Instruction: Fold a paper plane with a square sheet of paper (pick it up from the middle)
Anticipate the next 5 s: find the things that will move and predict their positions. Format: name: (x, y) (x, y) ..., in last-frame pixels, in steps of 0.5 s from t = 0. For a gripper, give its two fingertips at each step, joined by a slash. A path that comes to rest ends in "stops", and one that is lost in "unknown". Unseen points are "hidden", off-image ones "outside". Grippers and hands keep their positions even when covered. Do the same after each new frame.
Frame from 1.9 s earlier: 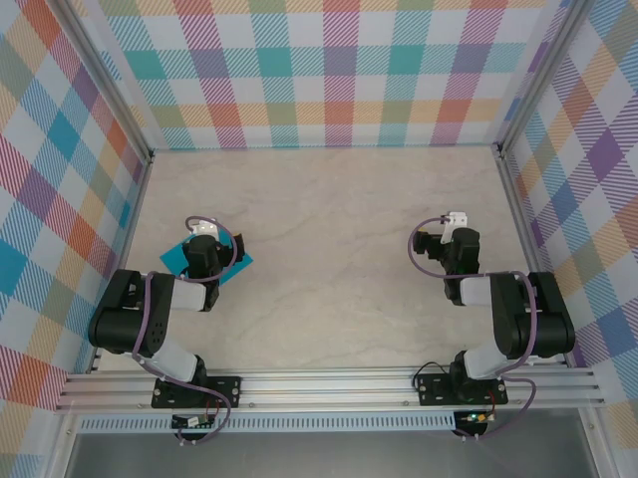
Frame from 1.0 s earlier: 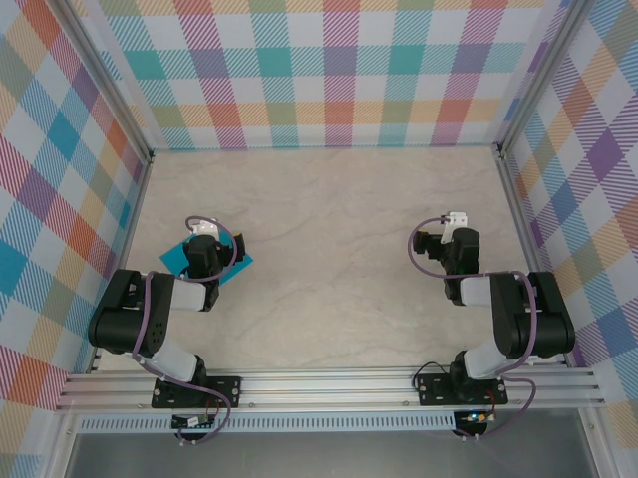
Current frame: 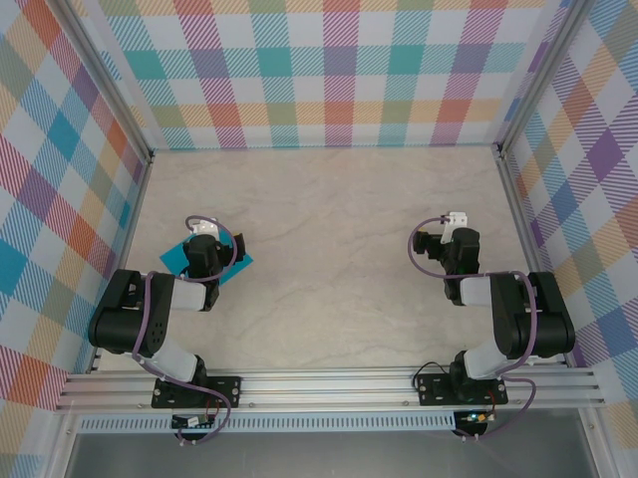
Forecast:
blue square sheet of paper: (206, 260) (206, 260) (206, 260) (206, 260) (206, 260) (206, 260) (206, 258) (221, 253) (237, 260) (243, 263) (243, 263)
robot's left gripper: (200, 239)/(234, 235) (202, 239)/(235, 235) (185, 233)/(220, 225) (172, 230)/(201, 209) (203, 237)/(230, 216) (215, 241)/(240, 221) (218, 244)/(243, 224) (236, 243)/(259, 224) (258, 251)/(282, 235) (251, 254)/(278, 238) (252, 258)/(279, 243)
robot's right gripper: (422, 230)/(455, 230) (422, 230)/(455, 230) (424, 218)/(459, 219) (420, 229)/(451, 241) (399, 246)/(423, 258) (391, 251)/(412, 264) (373, 255)/(395, 266) (372, 256)/(394, 267) (369, 258)/(392, 268) (357, 260)/(380, 267) (354, 261)/(378, 268)

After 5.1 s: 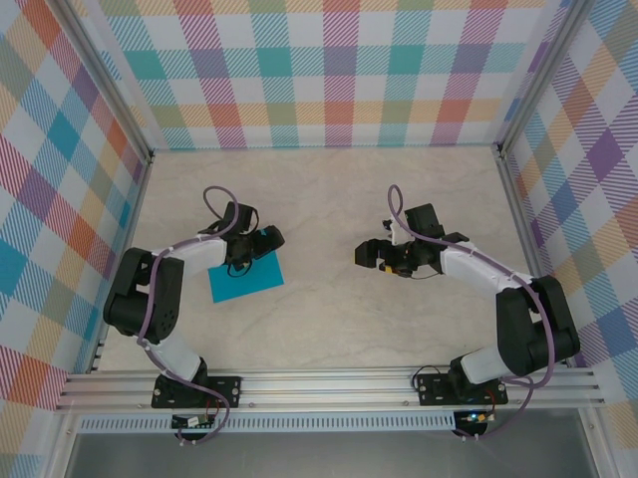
blue square sheet of paper: (243, 263) (280, 272) (282, 273) (282, 273) (304, 273) (325, 273) (331, 270) stops
robot's left gripper: (253, 258)/(280, 243) (290, 267)/(316, 253) (253, 254)/(283, 238) (210, 283)/(240, 264) (210, 283)/(240, 264) (214, 286)/(243, 269) (229, 291)/(258, 276) (237, 292)/(265, 277) (241, 291)/(269, 276) stops
robot's right gripper: (354, 261)/(378, 267) (356, 261)/(381, 269) (333, 258)/(359, 267) (280, 265)/(309, 271) (274, 268)/(303, 272) (317, 267)/(345, 270) (316, 260)/(344, 264) (318, 272)/(347, 279) (315, 268)/(349, 268) (313, 267)/(347, 267) (314, 273)/(348, 272)

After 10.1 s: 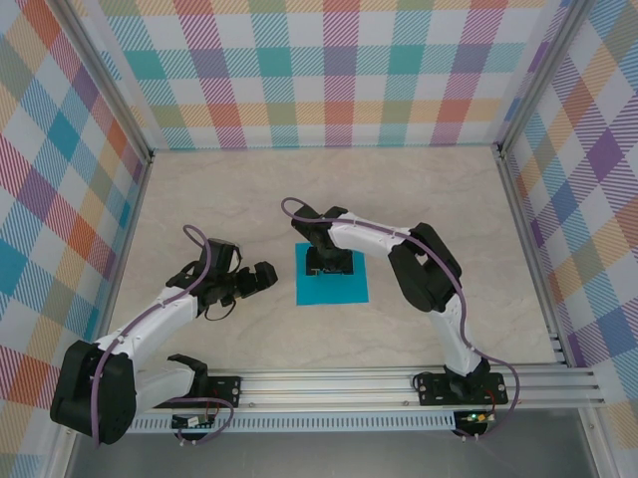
blue square sheet of paper: (331, 273) (331, 273) (332, 273) (329, 274) (326, 275) (325, 275) (325, 275) (325, 275) (327, 275) (328, 271) (323, 250)
robot's right gripper: (317, 274)/(340, 273) (311, 273)/(344, 271) (315, 274)/(344, 273) (323, 274)/(339, 273) (320, 264)/(329, 265) (304, 250)/(325, 253) (304, 271)/(338, 269) (309, 276)/(341, 274) (316, 275)/(337, 274) (323, 268)/(330, 268) (320, 246)/(329, 250)

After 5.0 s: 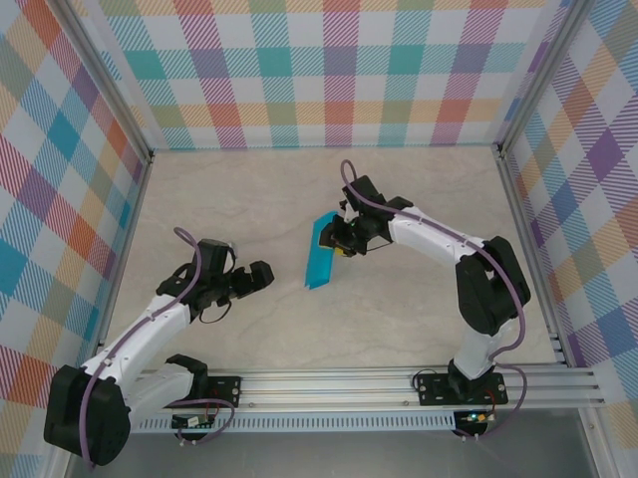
blue square sheet of paper: (323, 250) (333, 272) (342, 276) stops
robot's left gripper: (240, 289)/(269, 276) (260, 286)/(288, 275) (277, 279)/(306, 271) (279, 278)/(308, 271) (279, 278)/(308, 271) (279, 278)/(307, 270) (280, 278)/(306, 271) (293, 275)/(304, 272) (316, 272)/(320, 271) (328, 275)/(329, 275) (332, 275)/(333, 275)
robot's right gripper: (320, 246)/(329, 250) (335, 266)/(350, 274) (344, 272)/(361, 279) (346, 276)/(364, 282) stops

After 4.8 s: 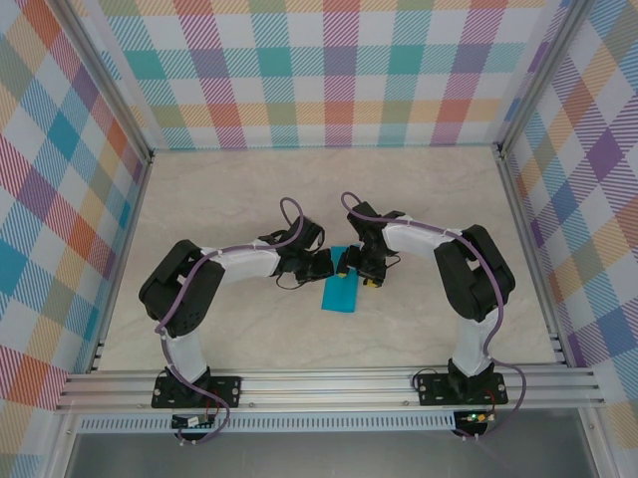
robot's right gripper: (345, 277)/(366, 285) (345, 278)/(367, 285) (347, 272)/(369, 279) (350, 269)/(350, 269) (352, 280)/(352, 280) (354, 285)/(354, 285) (349, 282)/(349, 282) (352, 294)/(352, 294) (347, 299)/(347, 299) (348, 300)/(348, 300) (350, 310)/(350, 310)

